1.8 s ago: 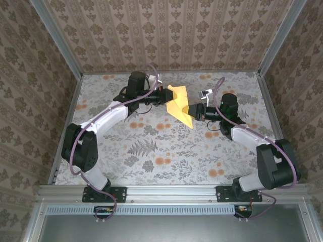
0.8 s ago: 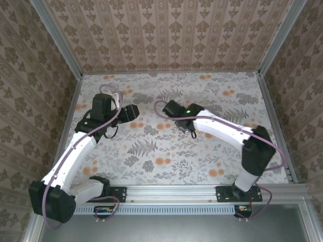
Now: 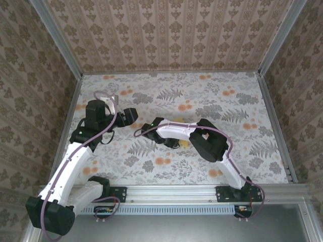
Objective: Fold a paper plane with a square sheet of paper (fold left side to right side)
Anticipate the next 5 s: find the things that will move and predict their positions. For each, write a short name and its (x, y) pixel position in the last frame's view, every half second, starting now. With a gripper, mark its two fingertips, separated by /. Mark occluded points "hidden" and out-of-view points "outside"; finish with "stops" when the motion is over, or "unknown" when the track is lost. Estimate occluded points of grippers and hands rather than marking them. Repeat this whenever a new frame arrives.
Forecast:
yellow folded paper: (181, 132) (180, 134) (179, 134) (179, 134) (178, 133) (175, 136) (175, 138) (175, 138) (175, 140) stops
robot's left gripper: (123, 115)/(136, 112) (128, 114)/(140, 112) (152, 127)/(162, 124) (168, 129)/(175, 126) (171, 125)/(171, 125) (167, 128)/(167, 128) (167, 129)/(167, 129) (167, 130)/(167, 130) (164, 131)/(168, 131) (157, 124)/(165, 126) (166, 141)/(176, 148)
robot's right gripper: (180, 139)/(182, 134) (173, 146)/(183, 135) (186, 133)/(203, 128) (194, 129)/(209, 131) (190, 127)/(204, 128) (181, 127)/(189, 128) (178, 127)/(181, 128) (179, 129)/(181, 129) (181, 130)/(181, 130) (183, 131)/(183, 131) (179, 129)/(180, 129)

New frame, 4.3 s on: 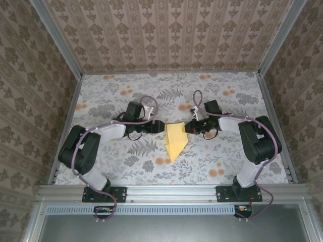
yellow folded paper: (176, 140) (175, 141) (174, 141) (173, 141) (173, 141) (172, 141) (172, 140) (174, 137) (174, 135) (173, 135) (170, 134)
robot's left gripper: (158, 128)/(165, 128) (162, 134)/(172, 139) (171, 144)/(182, 152) (169, 147)/(180, 156) (170, 150)/(178, 155) (172, 152)/(175, 154) (173, 153)/(173, 153) (176, 148)/(176, 148) (179, 145)/(179, 145) (175, 144)/(175, 144) (172, 145)/(172, 145)
robot's right gripper: (183, 131)/(183, 131) (181, 130)/(181, 130) (179, 132)/(179, 132) (179, 132)/(179, 132) (179, 132)/(179, 132) (179, 133)/(179, 133) (178, 132)/(180, 132) (187, 115)/(198, 118) (191, 129)/(201, 131) (182, 135)/(192, 137) (178, 138)/(187, 140)

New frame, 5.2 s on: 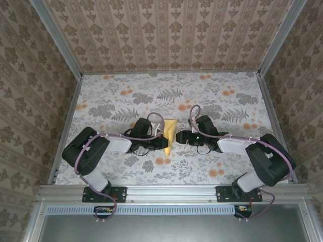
yellow folded paper: (169, 134) (167, 133) (165, 132) (164, 132) (160, 131) (156, 131) (151, 131) stops
robot's left gripper: (170, 145)/(170, 145) (167, 144)/(167, 144) (164, 143)/(164, 143) (164, 143)/(164, 143) (163, 143)/(164, 143) (162, 142)/(164, 141) (155, 136)/(158, 134) (134, 128)/(142, 126) (135, 140)/(145, 139) (134, 133)/(144, 133) (137, 137)/(145, 136)
robot's right gripper: (176, 138)/(184, 139) (171, 137)/(179, 138) (168, 134)/(175, 135) (164, 130)/(170, 131) (164, 129)/(170, 131) (164, 129)/(170, 131) (164, 129)/(169, 131) (167, 128)/(174, 129) (173, 125)/(181, 126) stops

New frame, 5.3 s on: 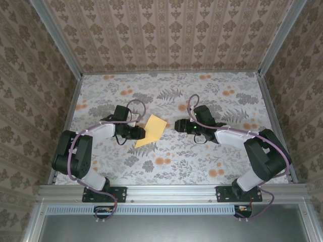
yellow folded paper: (152, 131) (161, 126) (169, 121) (174, 121) (176, 126) (178, 130) (179, 133) (179, 134) stops
robot's left gripper: (140, 136)/(144, 136) (146, 136)/(146, 136) (161, 127)/(161, 127) (167, 128)/(167, 128) (167, 133)/(167, 133) (172, 139)/(172, 138) (168, 141)/(172, 140) (168, 141)/(177, 144) (175, 143)/(187, 151) (171, 142)/(181, 150) (173, 144)/(177, 147)
robot's right gripper: (175, 126)/(184, 127) (180, 126)/(189, 128) (184, 118)/(190, 120) (180, 115)/(182, 116) (182, 119)/(182, 119) (185, 123)/(185, 123) (187, 126)/(187, 126) (186, 125)/(186, 125) (185, 126)/(185, 126) stops

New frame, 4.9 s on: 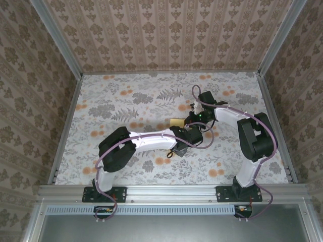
robot's left gripper: (172, 144)/(178, 148) (175, 146)/(176, 146) (173, 144)/(173, 144) (175, 145)/(175, 145) (175, 142)/(175, 142) (176, 142)/(176, 142) (176, 143)/(176, 143) (175, 144)/(176, 144) (174, 144)/(177, 143) (166, 139)/(172, 137) (166, 136)/(171, 133)
robot's right gripper: (184, 127)/(184, 127) (183, 126)/(185, 127) (190, 115)/(197, 118) (188, 126)/(196, 128) (179, 128)/(186, 129) (174, 131)/(181, 132) stops

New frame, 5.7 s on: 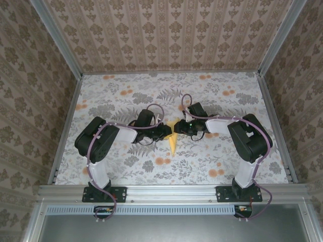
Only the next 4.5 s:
robot's right gripper: (174, 131)/(179, 132) (175, 127)/(181, 129) (173, 125)/(180, 129) (171, 125)/(178, 129) (170, 126)/(178, 130) (170, 127)/(178, 130) (170, 126)/(178, 129) (172, 123)/(178, 126) stops

